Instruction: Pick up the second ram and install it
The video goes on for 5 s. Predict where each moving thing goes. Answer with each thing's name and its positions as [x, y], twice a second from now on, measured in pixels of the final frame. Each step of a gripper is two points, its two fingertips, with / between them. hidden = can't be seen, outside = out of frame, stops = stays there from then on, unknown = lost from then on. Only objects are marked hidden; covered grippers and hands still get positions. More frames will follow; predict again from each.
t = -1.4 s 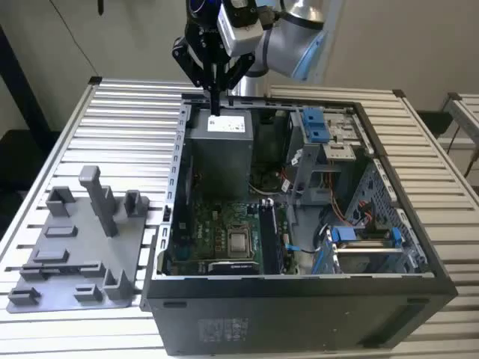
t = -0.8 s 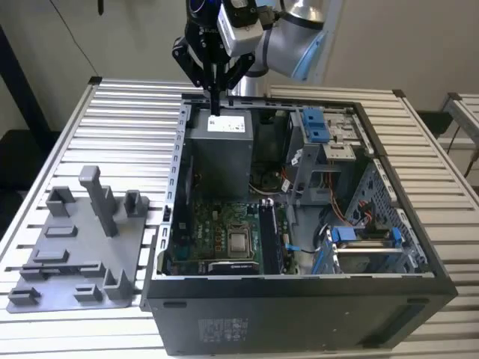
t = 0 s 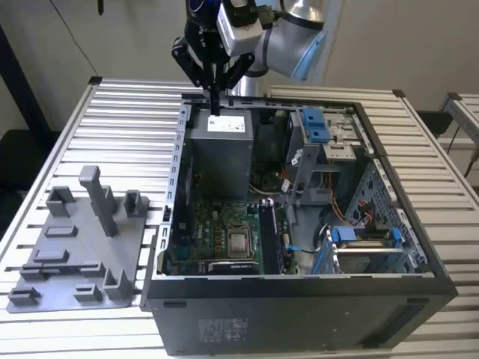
black robot gripper: [213, 114]/[218, 114] [205, 116]/[210, 116] [197, 117]/[202, 117] [189, 118]/[194, 118] [181, 118]/[186, 118] [173, 120]/[178, 120] [165, 121]/[169, 121] [156, 122]/[161, 122] [147, 123]/[152, 123] [138, 124]/[142, 124] [128, 124]/[133, 124]

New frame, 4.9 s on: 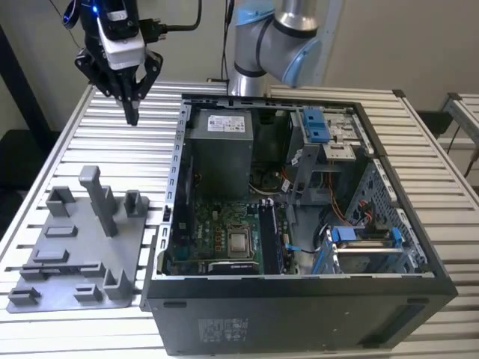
black robot gripper: [130, 124]/[135, 124] [119, 125]/[124, 125] [109, 125]/[114, 125] [98, 125]/[103, 125] [86, 126]/[91, 126] [76, 126]/[81, 126] [68, 127]/[74, 127] [64, 127]/[69, 127] [60, 132]/[65, 132] [56, 137]/[61, 137] [52, 143]/[58, 143]

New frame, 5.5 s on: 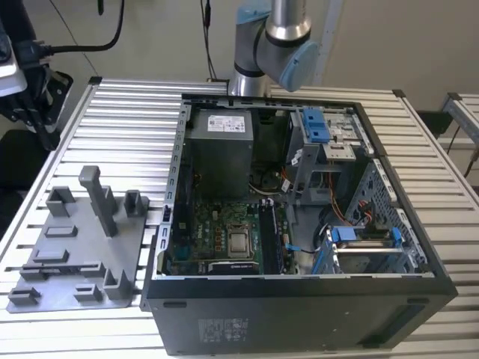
black robot gripper: [49, 149]/[54, 149] [42, 156]/[47, 156] [36, 164]/[41, 164] [30, 172]/[36, 172] [26, 179]/[31, 179] stops

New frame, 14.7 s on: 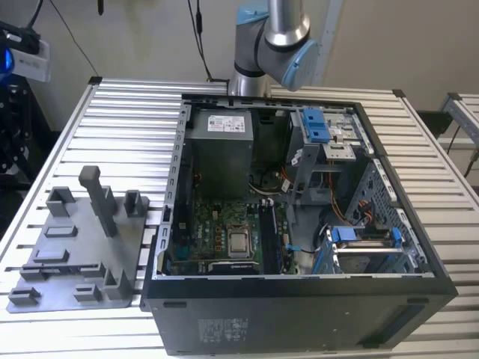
black robot gripper: [30, 182]/[32, 179] [28, 185]/[33, 177] [25, 188]/[35, 175] [23, 191]/[36, 173] [21, 194]/[37, 171] [22, 199]/[38, 175] [23, 204]/[38, 180] [23, 208]/[38, 185] [25, 213]/[39, 190] [27, 220]/[40, 197] [31, 225]/[43, 202]

